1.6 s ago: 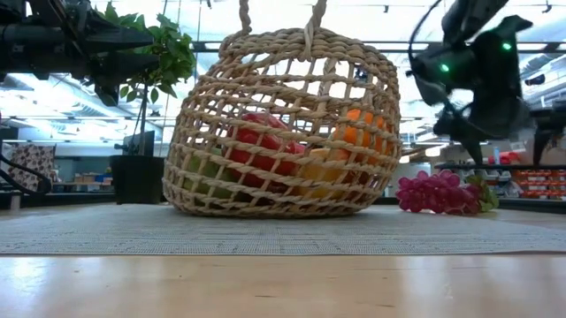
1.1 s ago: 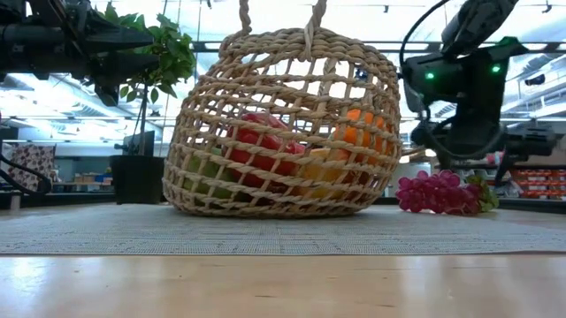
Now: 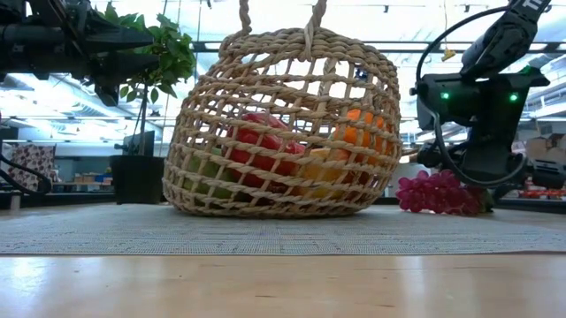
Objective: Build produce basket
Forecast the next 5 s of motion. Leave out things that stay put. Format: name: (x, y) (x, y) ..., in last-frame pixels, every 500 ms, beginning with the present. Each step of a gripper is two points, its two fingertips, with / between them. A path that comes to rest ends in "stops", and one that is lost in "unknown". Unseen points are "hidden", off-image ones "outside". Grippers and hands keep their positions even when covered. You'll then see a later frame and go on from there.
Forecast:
long green fruit: (475, 198) (452, 147) (439, 116) hidden hidden hidden hidden (355, 24) (342, 51) (327, 63) (320, 92)
robot's right gripper: (487, 211)/(458, 204) (463, 175)/(442, 168) (457, 96)/(432, 90) outside outside (321, 5)/(317, 7) (348, 24)/(331, 12) (359, 45)/(342, 28) (341, 60)/(325, 41) (336, 76)/(317, 60) (336, 67)/(313, 39)

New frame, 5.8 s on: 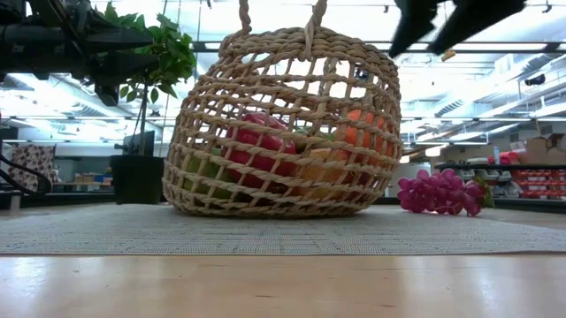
dark red apple: hidden hidden hidden hidden hidden hidden hidden (508, 27) (410, 1) (363, 4) (351, 10)
robot's right gripper: (430, 53)/(390, 57) outside outside outside outside outside outside outside outside outside (376, 15)/outside

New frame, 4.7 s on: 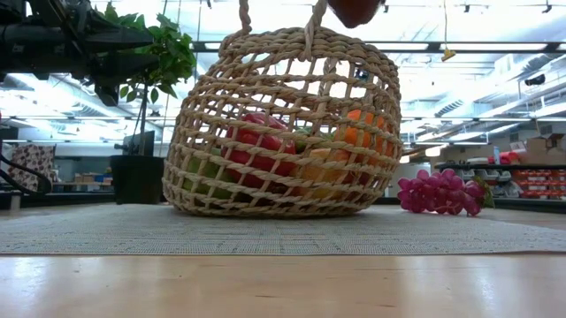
dark red apple: (355, 6) (348, 12) (312, 53) (291, 83) (269, 105) (230, 138) (215, 152) stops
robot's right gripper: (381, 2)/outside (374, 18)/outside (336, 57)/(302, 29) (307, 90)/(287, 69) (317, 95)/(301, 74) (367, 13)/(345, 17) (434, 85)/(410, 87) (429, 165)/(414, 158) (433, 197)/(417, 189) (436, 201)/(419, 192) (438, 198)/(428, 193)

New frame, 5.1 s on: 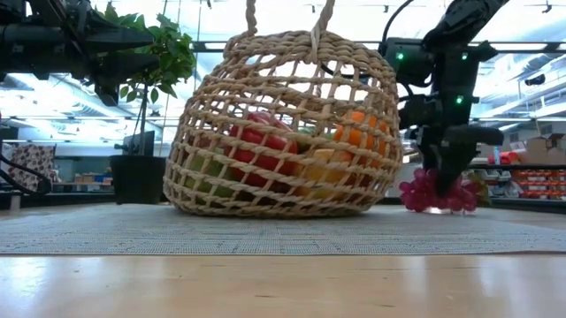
bunch of purple grapes: (441, 191) (437, 143) (437, 61) (444, 0) hidden hidden hidden (352, 21) (341, 72) (335, 98) (333, 103)
robot's right gripper: (440, 193)/(430, 189) (438, 152)/(431, 151) (427, 47)/(418, 56) outside outside outside outside (341, 2)/(340, 3) (343, 60)/(336, 60) outside outside

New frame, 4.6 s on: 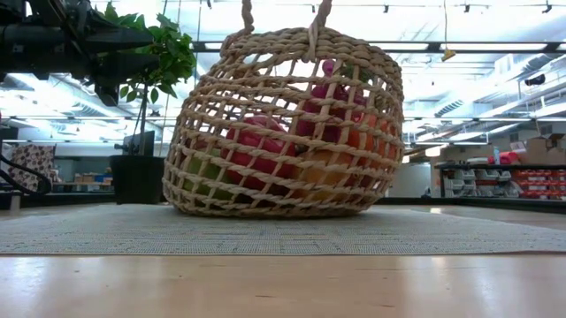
robot's right gripper: outside outside outside outside/(451, 30) (479, 14)/(445, 31) stops

